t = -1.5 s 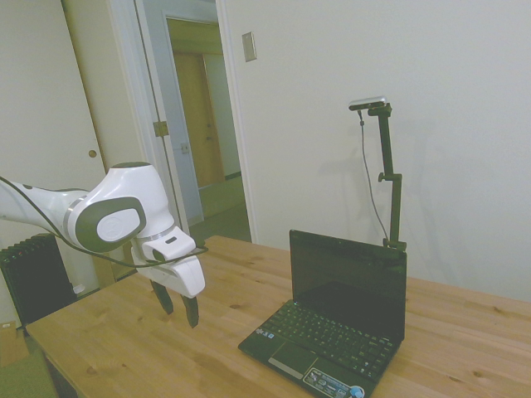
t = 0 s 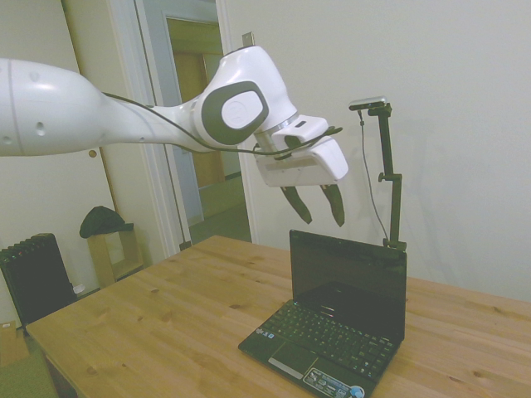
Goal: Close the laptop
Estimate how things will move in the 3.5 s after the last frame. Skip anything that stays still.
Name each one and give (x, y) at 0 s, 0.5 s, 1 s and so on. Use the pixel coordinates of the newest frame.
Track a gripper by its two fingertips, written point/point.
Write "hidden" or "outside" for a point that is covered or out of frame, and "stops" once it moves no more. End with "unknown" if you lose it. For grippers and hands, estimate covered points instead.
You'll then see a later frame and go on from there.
black laptop: (334, 314) (334, 314) (334, 314) (334, 315) (333, 315) (332, 316) (327, 329) (321, 345)
gripper: (347, 219)/(318, 218) (386, 225)/(354, 220) (394, 246)/(362, 237) (376, 242)/(357, 237) (357, 243)/(350, 241) (339, 245)/(339, 245) (291, 263)/(291, 263) (267, 324)/(267, 324)

